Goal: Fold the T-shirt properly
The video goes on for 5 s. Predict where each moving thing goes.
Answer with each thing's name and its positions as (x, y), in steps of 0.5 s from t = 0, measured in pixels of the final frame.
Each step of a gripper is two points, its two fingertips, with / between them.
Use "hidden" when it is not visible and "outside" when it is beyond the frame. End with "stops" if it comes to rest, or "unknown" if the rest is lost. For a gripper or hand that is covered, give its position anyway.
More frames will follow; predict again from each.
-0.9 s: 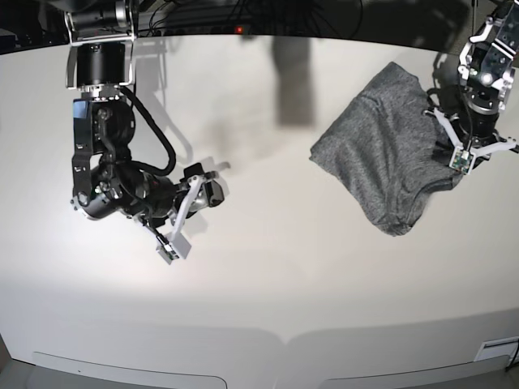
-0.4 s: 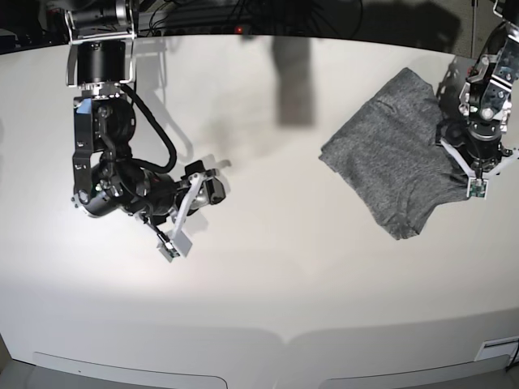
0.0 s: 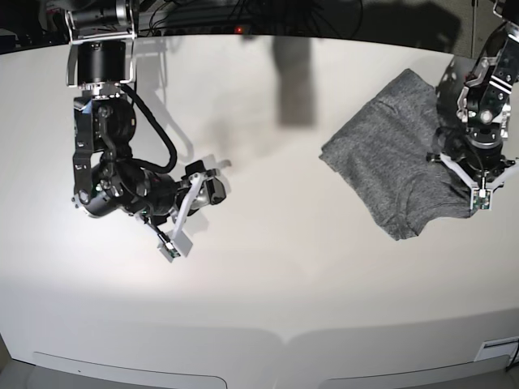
grey T-shirt: (401, 157) (399, 154) (399, 154) (399, 154) (390, 154) (357, 153) (332, 153) (328, 154) stops
robot's left gripper: (472, 202)/(469, 202) (485, 210)/(467, 206) (486, 171)/(481, 171) (482, 169)/(482, 169) (452, 168)/(452, 168) (392, 185)/(392, 185) (375, 203)/(375, 203) (415, 204)/(415, 204) (473, 169)/(473, 169) (477, 63)/(477, 63) outside
robot's right gripper: (227, 207)/(206, 219) (229, 202)/(209, 215) (256, 220)/(256, 220) (286, 214)/(286, 214) (313, 188)/(313, 189) (313, 185)/(313, 185) (250, 200)/(249, 201) (204, 205)/(204, 206) (154, 164)/(153, 164) (122, 85)/(122, 85) outside

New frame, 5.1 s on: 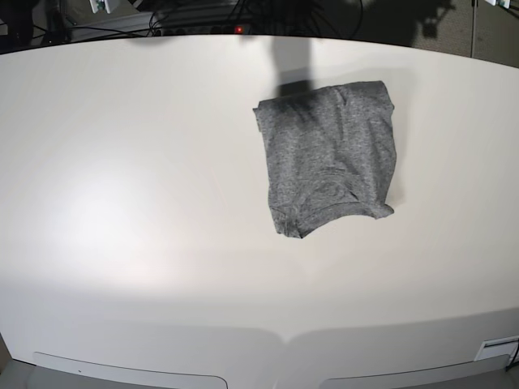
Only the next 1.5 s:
robot's left gripper: outside outside (385, 4)/(385, 4) unknown
robot's right gripper: outside outside (167, 4)/(167, 4) unknown

